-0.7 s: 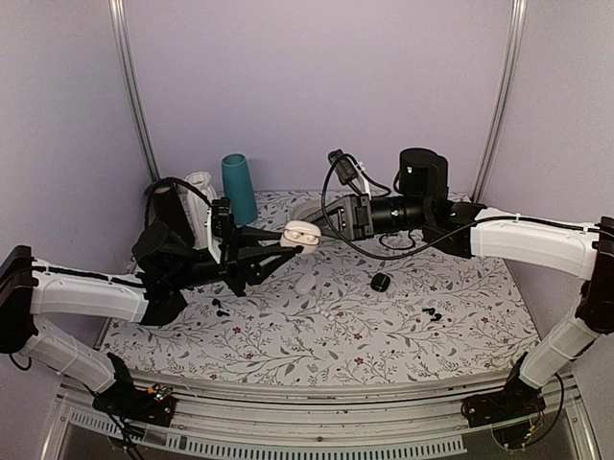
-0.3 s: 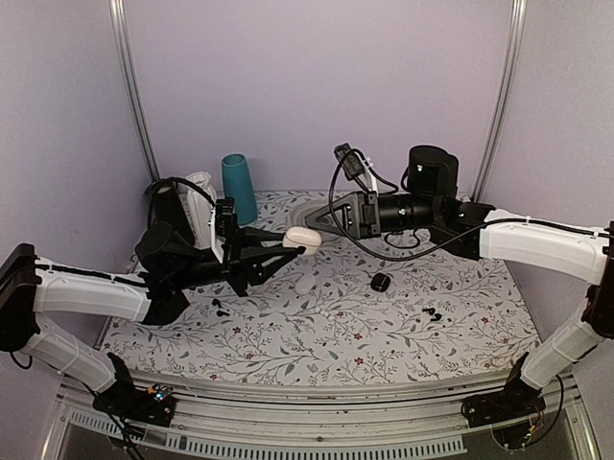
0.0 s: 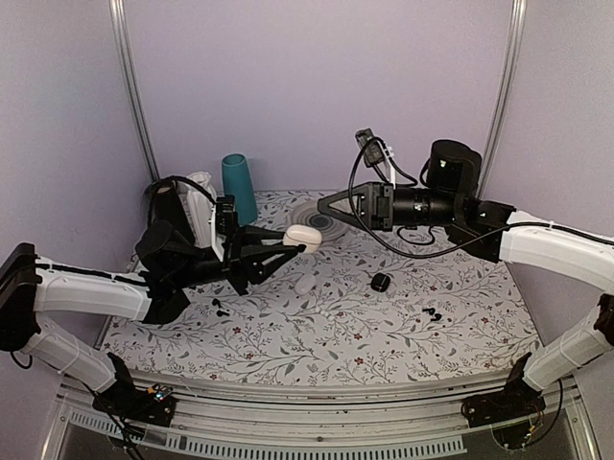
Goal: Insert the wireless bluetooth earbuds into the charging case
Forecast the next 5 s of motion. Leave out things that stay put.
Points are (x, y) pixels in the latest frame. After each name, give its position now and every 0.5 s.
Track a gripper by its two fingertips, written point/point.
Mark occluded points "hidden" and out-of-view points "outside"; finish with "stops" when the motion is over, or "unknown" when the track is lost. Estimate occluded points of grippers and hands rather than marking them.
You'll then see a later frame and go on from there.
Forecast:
cream earbud charging case: (302, 239) (306, 231) (315, 223) (323, 217) (324, 214) (336, 211) (377, 211) (425, 224) (438, 252) stops
robot's left gripper: (295, 239)/(295, 247) (298, 231)/(298, 239) (310, 212)/(310, 217) (316, 219)/(315, 224) (316, 215)/(316, 219) (311, 208)/(314, 218) (284, 203)/(301, 210) (246, 205)/(270, 202) (230, 218)/(253, 216) stops
robot's right gripper: (318, 207)/(320, 206) (339, 205)/(346, 198) (335, 216)/(338, 206) (333, 216)/(335, 207) (327, 219)/(328, 216) (332, 218)/(334, 215) (379, 211)/(383, 211) (427, 222)/(431, 225) (437, 249)/(441, 252) (436, 249)/(441, 254) (437, 246)/(450, 259)

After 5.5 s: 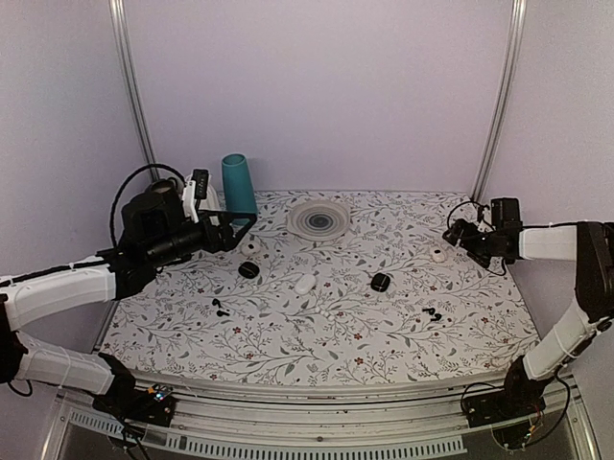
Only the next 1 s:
robot's right gripper: (444, 234)/(467, 251) (428, 210)/(454, 218) (409, 196)/(432, 200)

